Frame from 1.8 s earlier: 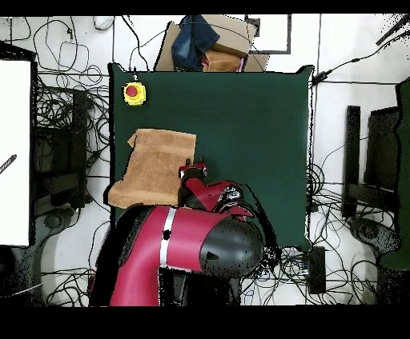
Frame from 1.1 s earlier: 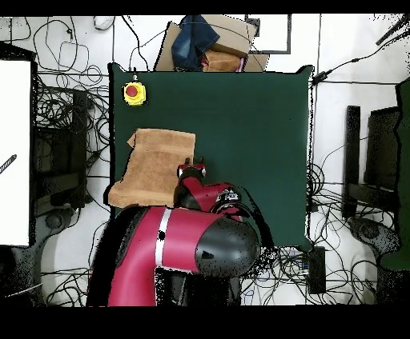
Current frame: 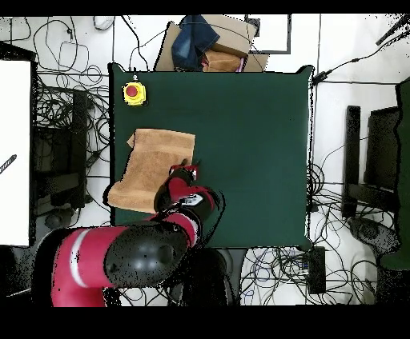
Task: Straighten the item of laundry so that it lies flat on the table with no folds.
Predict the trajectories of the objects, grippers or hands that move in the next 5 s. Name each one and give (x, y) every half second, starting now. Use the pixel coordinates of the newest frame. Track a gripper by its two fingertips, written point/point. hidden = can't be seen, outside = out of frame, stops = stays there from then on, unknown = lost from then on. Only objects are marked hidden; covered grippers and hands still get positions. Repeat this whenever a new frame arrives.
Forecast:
red two-finger gripper: (186, 159)/(200, 161) (184, 161)/(197, 163) (184, 161)/(198, 162) (189, 161)/(202, 162) (203, 163)/(216, 165) (214, 168)/(228, 169) (209, 173)/(223, 173) (195, 182)/(210, 183) (181, 189)/(195, 190) (177, 189)/(190, 191) (176, 189)/(190, 190)

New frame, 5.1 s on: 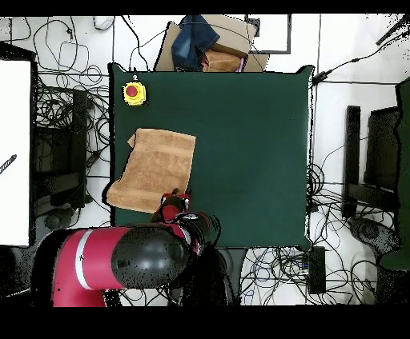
tan towel: (155, 172) (155, 172) (156, 172) (156, 172) (156, 172) (161, 171) (171, 169) (178, 169) (186, 170) (193, 172) (196, 174)
red two-finger gripper: (176, 189)/(190, 190) (176, 189)/(190, 189) (176, 189)/(180, 190) (176, 189)/(179, 190) (177, 189)/(181, 190) (184, 185)/(188, 186) (198, 180)/(202, 181) (208, 179)/(212, 179) (217, 180)/(221, 180) (225, 182)/(229, 183) (227, 184)/(231, 184)

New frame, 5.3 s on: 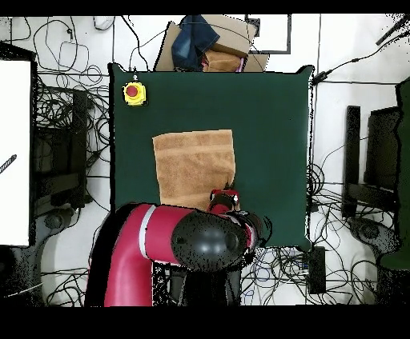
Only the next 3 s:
red two-finger gripper: (227, 184)/(231, 184) (229, 183)/(240, 184) (229, 183)/(243, 184) (229, 183)/(243, 185) (232, 192)/(247, 193) (224, 201)/(240, 201) (218, 203)/(233, 203)

